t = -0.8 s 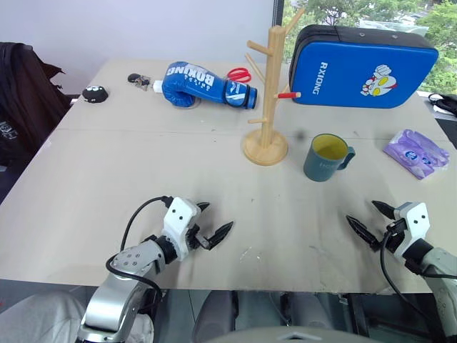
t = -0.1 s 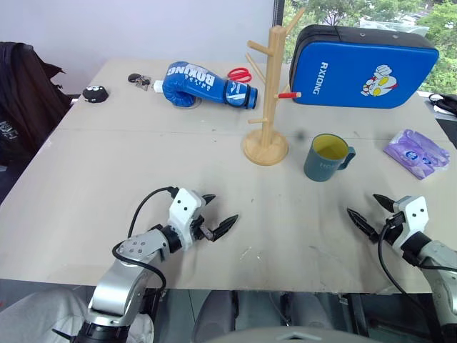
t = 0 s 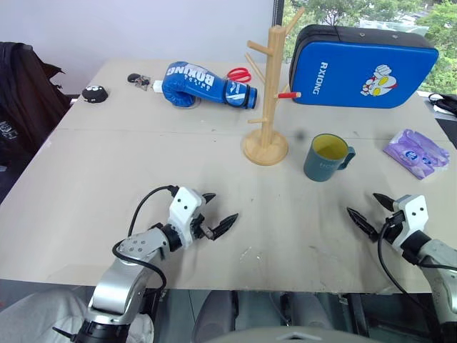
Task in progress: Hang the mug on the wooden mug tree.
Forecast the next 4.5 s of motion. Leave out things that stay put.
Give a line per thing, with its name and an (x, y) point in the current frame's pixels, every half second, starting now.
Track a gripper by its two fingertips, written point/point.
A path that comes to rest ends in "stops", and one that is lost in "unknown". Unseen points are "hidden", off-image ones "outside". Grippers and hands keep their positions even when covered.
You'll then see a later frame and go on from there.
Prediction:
teal mug with yellow interior: (328, 157) (328, 157) (329, 157) (331, 156) (334, 147) (320, 129) (299, 116) (290, 116) (283, 118) (283, 120)
left gripper: (216, 194)/(239, 213) (244, 183)/(263, 211) (260, 173)/(278, 207) (261, 162)/(282, 196) (249, 136)/(274, 167) (232, 111)/(264, 133) (220, 103)/(256, 116) (226, 106)/(260, 123) (225, 102)/(259, 120) (211, 177)/(238, 196)
right gripper: (346, 207)/(373, 193) (341, 179)/(369, 170) (341, 164)/(360, 158) (344, 158)/(353, 155) (349, 147)/(354, 143) (335, 121)/(338, 115) (314, 103)/(316, 96) (304, 103)/(306, 96) (302, 107)/(314, 79) (331, 181)/(350, 158)

